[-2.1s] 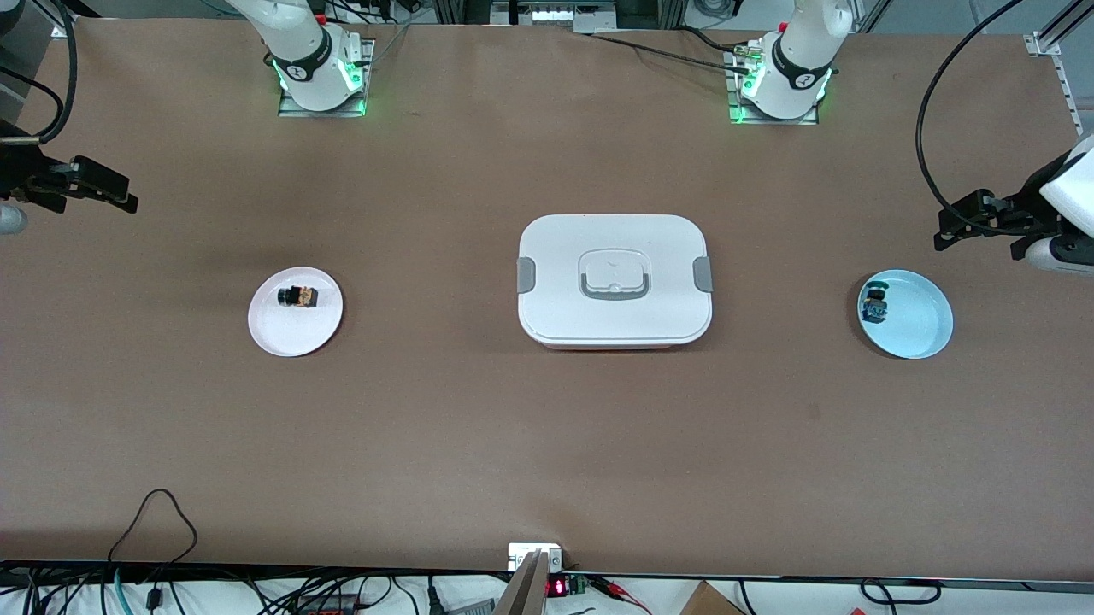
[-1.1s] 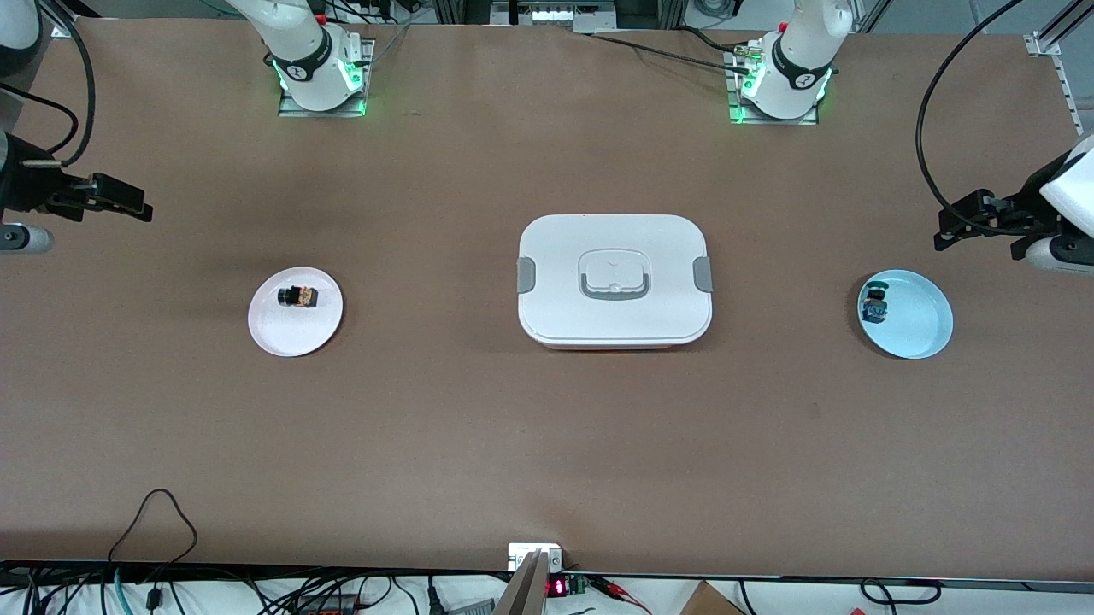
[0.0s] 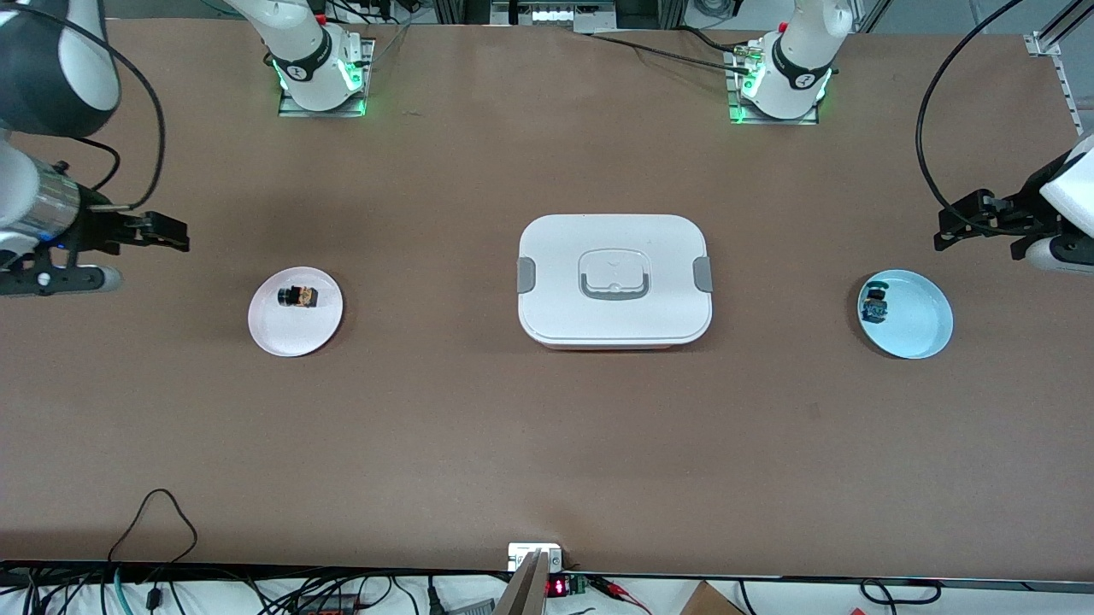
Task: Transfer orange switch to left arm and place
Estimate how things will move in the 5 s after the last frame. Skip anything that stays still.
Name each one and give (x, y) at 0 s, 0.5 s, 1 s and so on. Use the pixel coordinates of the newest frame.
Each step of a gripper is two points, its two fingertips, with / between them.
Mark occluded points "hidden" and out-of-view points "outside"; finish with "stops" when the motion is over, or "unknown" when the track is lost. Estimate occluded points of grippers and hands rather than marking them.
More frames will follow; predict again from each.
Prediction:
robot's right gripper: (122, 248)/(185, 246) (164, 271)/(223, 270) (195, 279)/(248, 280) (224, 289)/(273, 289) (252, 293)/(299, 292) (264, 295)/(309, 294) (269, 296)/(314, 296) (274, 297)/(317, 296) (276, 297)/(318, 297) (281, 298)/(313, 298) (276, 305)/(309, 304)

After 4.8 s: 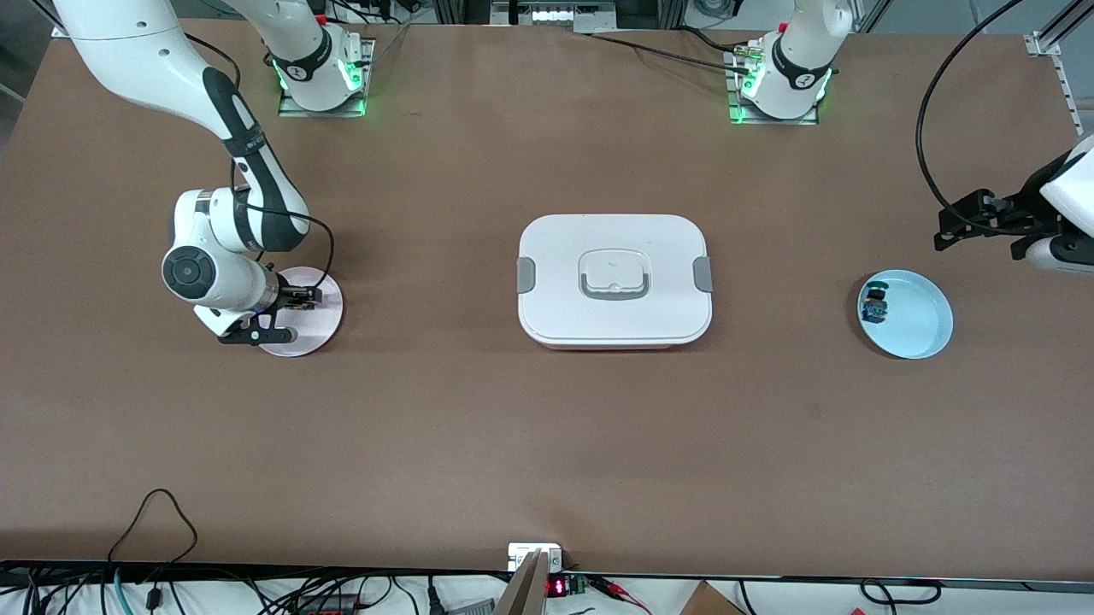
orange and black switch: (297, 297) (282, 302) (267, 299) (284, 294) (301, 288) (337, 274) (411, 238) (477, 217) (535, 212) (550, 207) (550, 207)
robot's left gripper: (939, 244)/(1011, 253) (939, 244)/(1011, 253) (938, 244)/(1010, 253) (928, 257)/(1001, 269) (928, 258)/(1002, 271) (869, 216)/(921, 235) (779, 219)/(785, 229) (642, 240)/(645, 236) (531, 203)/(547, 199) (534, 208)/(548, 203) (535, 212)/(546, 209)
robot's right gripper: (279, 300)/(312, 300) (259, 306)/(294, 306) (242, 305)/(279, 304) (251, 314)/(290, 308) (278, 311)/(314, 291) (332, 295)/(354, 253) (413, 265)/(420, 212) (495, 241)/(492, 184) (545, 240)/(544, 183) (563, 236)/(563, 180) (563, 236)/(563, 180)

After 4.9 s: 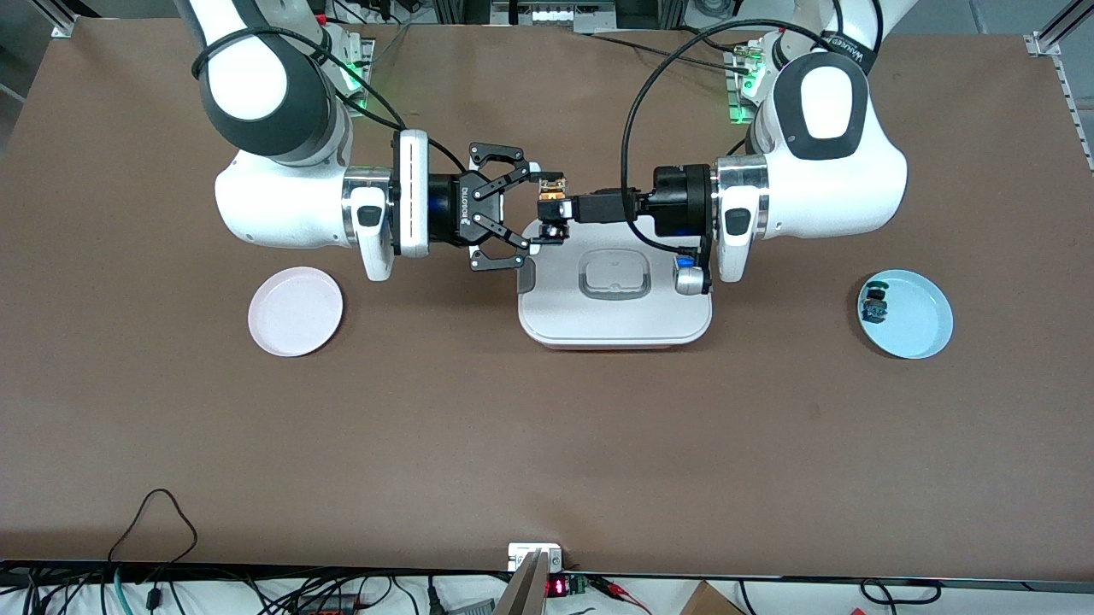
orange and black switch: (550, 207) (550, 207) (604, 214) (675, 221) (795, 224) (915, 227) (941, 265) (937, 297) (925, 312) stops
robot's left gripper: (536, 211)/(549, 208) (535, 212)/(542, 211) (542, 213)/(549, 212) (669, 226)/(670, 225) (813, 229)/(820, 229) (908, 226)/(930, 224) (932, 272)/(956, 269) (938, 303)/(960, 302) (918, 316)/(939, 315) (910, 319)/(937, 318) (911, 329)/(962, 329)
robot's right gripper: (563, 236)/(563, 180) (562, 237)/(562, 180) (554, 244)/(554, 168) (526, 262)/(530, 183) (414, 288)/(417, 213) (312, 288)/(319, 225) (256, 271)/(282, 233) (188, 254)/(243, 244) (86, 251)/(155, 247) (68, 247)/(138, 245) (79, 242)/(145, 242)

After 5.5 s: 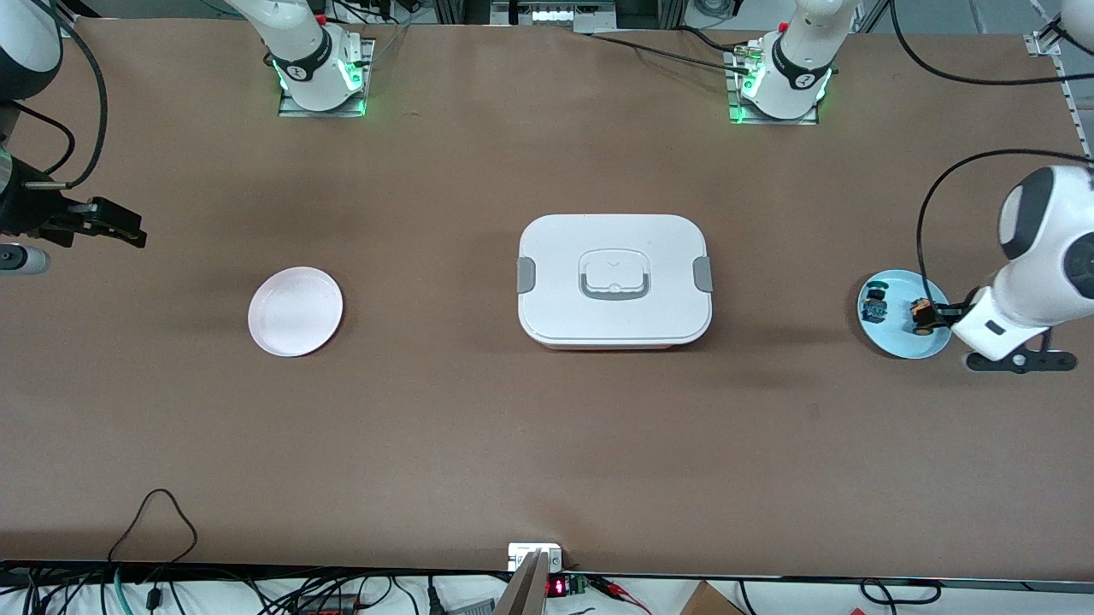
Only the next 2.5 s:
robot's left gripper: (931, 323)/(992, 322) (956, 320)/(1028, 317) (884, 277)/(960, 279) (933, 244)/(1003, 239) (903, 264)/(967, 260) (898, 253)/(962, 249)

